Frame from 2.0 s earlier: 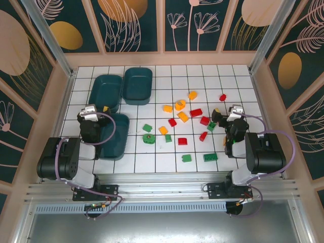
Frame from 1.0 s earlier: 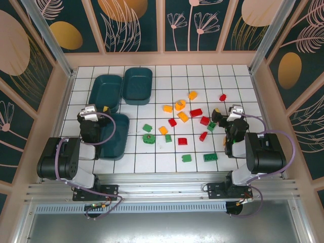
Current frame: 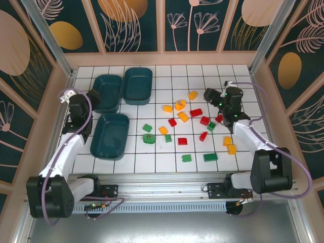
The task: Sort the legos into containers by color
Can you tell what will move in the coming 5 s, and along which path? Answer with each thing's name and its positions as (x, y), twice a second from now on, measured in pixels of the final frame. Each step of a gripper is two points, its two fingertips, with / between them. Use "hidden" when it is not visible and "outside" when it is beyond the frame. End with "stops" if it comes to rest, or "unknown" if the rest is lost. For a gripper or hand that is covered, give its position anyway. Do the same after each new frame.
dark teal bin: (110, 137) (110, 137) (111, 137) (115, 137) (121, 134) (124, 129) (135, 118) (155, 98) (169, 83) (168, 86) (168, 86)
robot's left gripper: (80, 103)/(91, 93) (89, 129)/(101, 120) (92, 132)/(102, 125) (98, 135)/(106, 129) (106, 141)/(110, 138) (107, 139)/(108, 138) (116, 115)/(117, 114) (154, 67)/(155, 67) (155, 83)/(155, 83) (151, 83)/(156, 82) (126, 82)/(134, 79)
robot's right gripper: (209, 90)/(220, 95) (196, 93)/(208, 97) (197, 95)/(208, 99) (196, 99)/(208, 103) (196, 98)/(208, 102) (196, 98)/(207, 102) (196, 98)/(207, 102) (205, 97)/(216, 103) (206, 99)/(216, 105) (201, 102)/(212, 107) (185, 92)/(196, 95)

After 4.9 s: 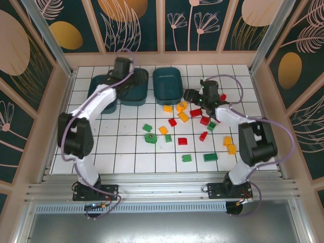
robot's left gripper: (134, 78)/(142, 76) (110, 102)/(119, 98) (111, 108)/(120, 103) (114, 106)/(123, 102) (118, 108)/(125, 103) (126, 116)/(133, 111) (125, 120)/(132, 114) stops
robot's right gripper: (187, 94)/(198, 97) (175, 94)/(181, 95) (171, 96)/(179, 97) (167, 93)/(176, 95) (187, 88)/(198, 92) (191, 95)/(202, 100) (188, 94)/(195, 97) (191, 94)/(195, 95) (189, 94)/(199, 97) (192, 87)/(199, 90) (193, 92)/(201, 95)

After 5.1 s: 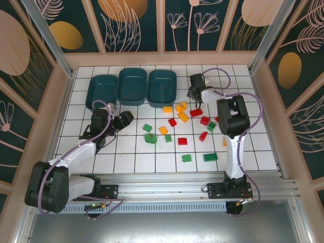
small red lego brick: hidden hidden hidden (223, 98) (223, 98) hidden hidden hidden (133, 99) stops
robot's left gripper: (124, 120)/(132, 115) (123, 121)/(131, 115) (115, 122)/(125, 114) (120, 123)/(131, 115) (141, 124)/(151, 120) (139, 123)/(151, 119) (110, 116)/(121, 107) (111, 129)/(120, 119) (115, 127)/(124, 119) (132, 134)/(142, 127) (142, 132)/(149, 126)
robot's right gripper: (193, 93)/(202, 96) (195, 94)/(200, 95) (164, 82)/(169, 82) (163, 82)/(173, 82) (220, 91)/(232, 97) (222, 96)/(226, 99) (197, 83)/(200, 84) (137, 86)/(140, 85) (136, 86)/(145, 85) (173, 105)/(183, 104) (185, 110)/(195, 110)

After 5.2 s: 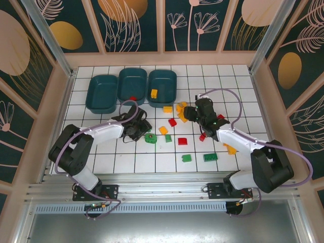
rounded green printed lego: (150, 138) (151, 137) (152, 137) (152, 136) (151, 136) (151, 134) (146, 126) (139, 116) hidden (101, 97) (103, 92)
robot's left gripper: (141, 135)/(148, 129) (146, 144)/(154, 135) (152, 144)/(158, 134) (152, 143)/(158, 134) (147, 141)/(153, 131) (149, 139)/(154, 132) (148, 131)/(152, 125) (113, 101)/(116, 95) (96, 102)/(99, 96) (93, 98)/(102, 84) (98, 111)/(107, 97)
robot's right gripper: (188, 109)/(198, 109) (188, 108)/(199, 108) (191, 107)/(202, 108) (191, 108)/(202, 108) (191, 107)/(203, 108) (193, 107)/(204, 107) (193, 106)/(204, 107) (188, 108)/(199, 109) (176, 106)/(188, 103) stops

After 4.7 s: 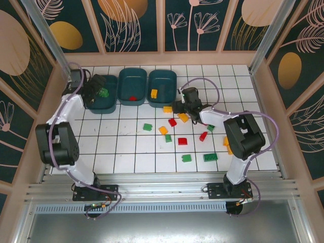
robot's left gripper: (93, 96)/(102, 82) (100, 114)/(108, 101) (100, 113)/(109, 100) (103, 112)/(112, 100) (104, 110)/(113, 98) (104, 114)/(113, 104) (106, 120)/(113, 110) (111, 126)/(117, 116) stops
robot's right gripper: (176, 105)/(189, 101) (177, 106)/(189, 102) (177, 107)/(185, 104) (179, 103)/(188, 101) (171, 83)/(181, 81) (161, 91)/(172, 88) (182, 95)/(196, 95) (196, 112)/(207, 113) (196, 114)/(207, 115) (188, 108)/(201, 108) (184, 108)/(196, 109)

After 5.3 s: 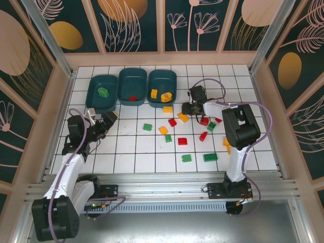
small green lego brick: (147, 127) (147, 127) (147, 127) (147, 127) (147, 127) (147, 127) hidden hidden hidden hidden (102, 100)
robot's left gripper: (111, 125)/(117, 115) (110, 125)/(117, 115) (108, 129)/(116, 118) (108, 131)/(116, 121) (108, 131)/(117, 121) (128, 125)/(142, 123) (138, 126)/(151, 128) (145, 126)/(151, 127) (143, 116)/(149, 117) (101, 98)/(106, 95) (95, 101)/(102, 95)
robot's right gripper: (185, 110)/(193, 110) (190, 107)/(193, 107) (143, 94)/(147, 93) (137, 93)/(140, 92) (131, 88)/(141, 87) (154, 86)/(164, 86) (180, 110)/(190, 111) (181, 107)/(191, 108) (181, 107)/(191, 108) (177, 109)/(187, 109) (168, 112)/(180, 111)

